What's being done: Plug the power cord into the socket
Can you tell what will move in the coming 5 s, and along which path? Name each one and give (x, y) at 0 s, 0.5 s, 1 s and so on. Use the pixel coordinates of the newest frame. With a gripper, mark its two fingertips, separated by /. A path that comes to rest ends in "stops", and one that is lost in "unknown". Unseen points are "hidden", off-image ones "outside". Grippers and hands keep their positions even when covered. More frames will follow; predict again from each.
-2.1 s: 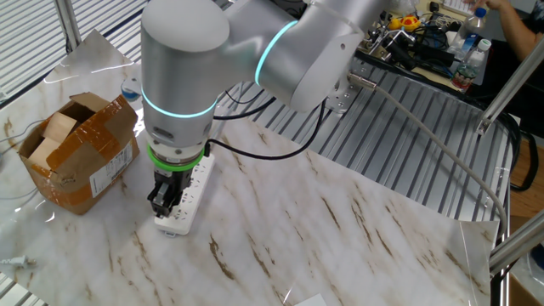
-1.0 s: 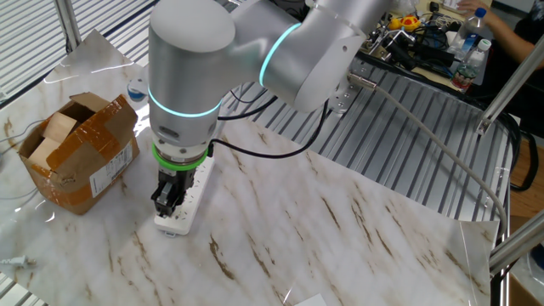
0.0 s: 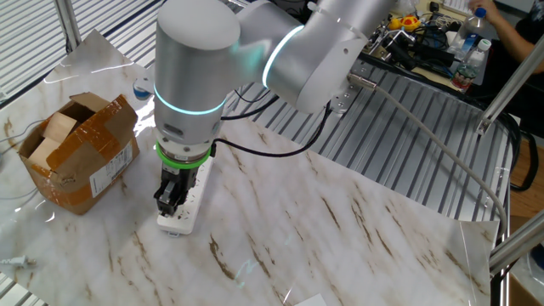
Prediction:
white power strip: (186, 192) (190, 192) (195, 193) (198, 193) (200, 192) stops
white power plug: (176, 206) (180, 206) (184, 206) (188, 205) (190, 205) (190, 205) (191, 204) (191, 204) (191, 205) stops
gripper: (171, 211)/(181, 197) (174, 211)/(183, 197) (179, 213)/(188, 198) (183, 213)/(192, 198) (184, 213)/(193, 199) (186, 213)/(194, 198) (186, 213)/(195, 199) (186, 213)/(195, 199) (187, 213)/(196, 199) (185, 216)/(197, 195) (184, 217)/(200, 188)

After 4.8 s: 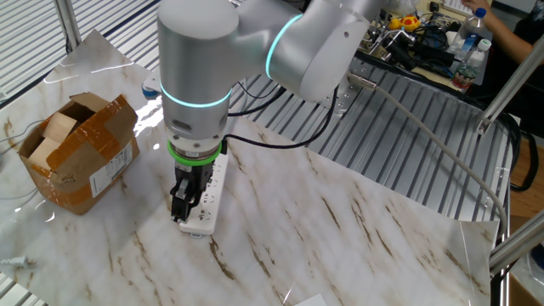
white power plug: (190, 209) (190, 208) (191, 209) (192, 208) (192, 207) (193, 207) (195, 206) (196, 205) stops
gripper: (184, 217)/(199, 192) (184, 217)/(199, 187) (184, 218)/(197, 187) (186, 216)/(199, 185) (186, 216)/(199, 185) (188, 214)/(201, 183) (188, 215)/(201, 184) (191, 213)/(200, 190) (192, 210)/(199, 192) stops

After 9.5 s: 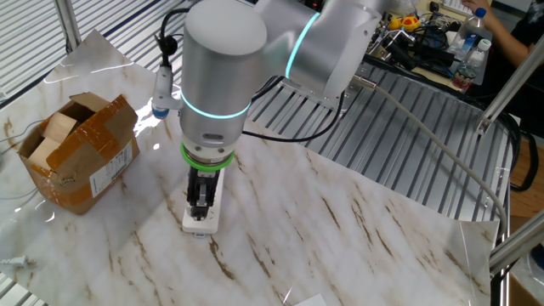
gripper: (197, 214)/(198, 195) (198, 215)/(199, 197) (201, 216)/(202, 198) (202, 215)/(203, 196) (204, 214)/(204, 196) (205, 214)/(207, 196) (205, 215)/(208, 197) (204, 216)/(209, 195) (200, 220)/(211, 189) stops

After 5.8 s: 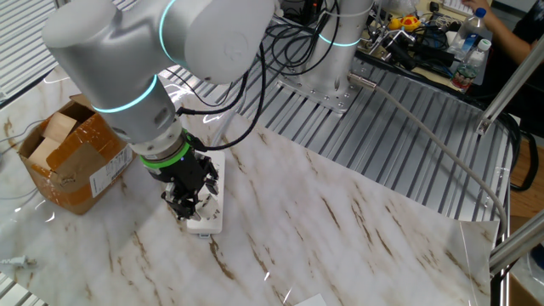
gripper: (200, 216)/(215, 193) (200, 216)/(215, 194) (200, 217)/(215, 194) (201, 217)/(216, 194) (204, 215)/(216, 197) (207, 214)/(217, 199) (208, 209)/(218, 194) (210, 206)/(217, 190) (209, 207)/(214, 192) (209, 212)/(212, 196) (204, 213)/(208, 197)

